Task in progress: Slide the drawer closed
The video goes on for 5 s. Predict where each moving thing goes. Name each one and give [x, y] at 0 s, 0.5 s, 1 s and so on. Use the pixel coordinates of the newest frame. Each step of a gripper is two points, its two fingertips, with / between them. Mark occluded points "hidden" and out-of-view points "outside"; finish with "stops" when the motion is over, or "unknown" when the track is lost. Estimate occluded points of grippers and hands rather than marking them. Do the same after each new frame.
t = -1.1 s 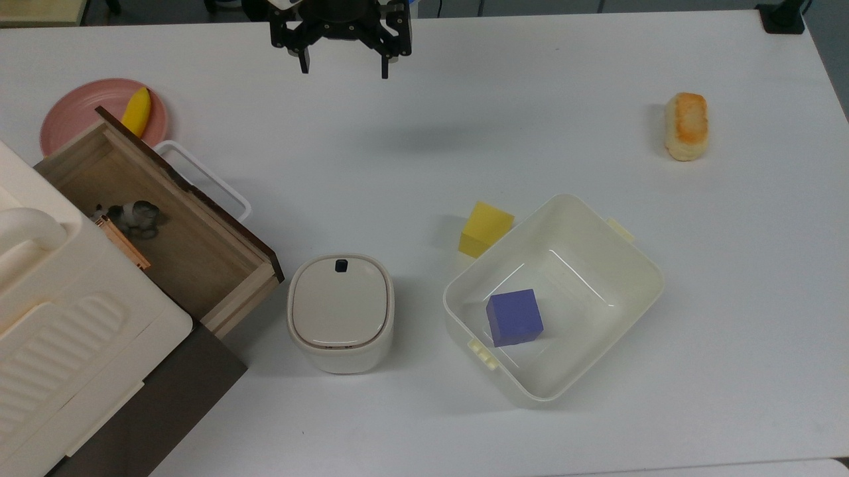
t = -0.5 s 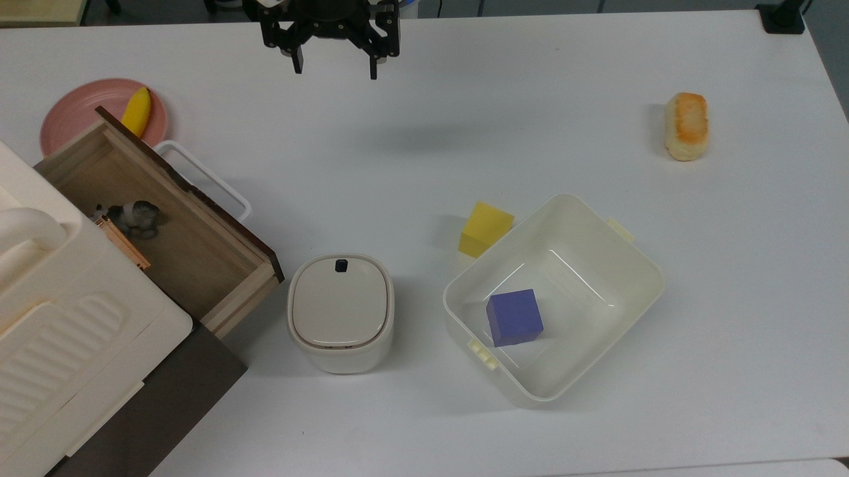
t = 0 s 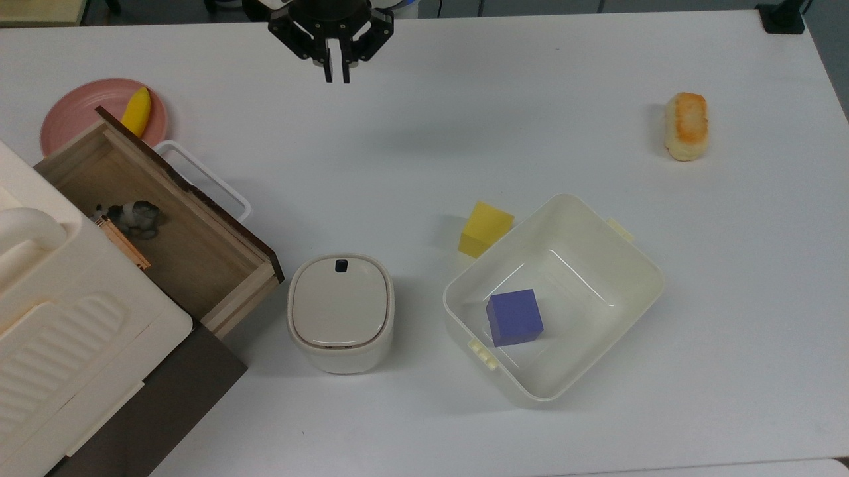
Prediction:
wooden drawer with white handle: [149, 232] [149, 232] [149, 232] [149, 232] [149, 232] [112, 262] [79, 293] stops
gripper: [330, 77]/[347, 78] [338, 77]/[339, 77] [311, 96]/[312, 96] [273, 150]/[274, 151] [245, 188]/[246, 189] [194, 214]/[194, 215] [152, 246]/[153, 246] [160, 250]/[160, 250] [273, 214]/[273, 215] [356, 116]/[357, 116] [335, 71]/[357, 72]

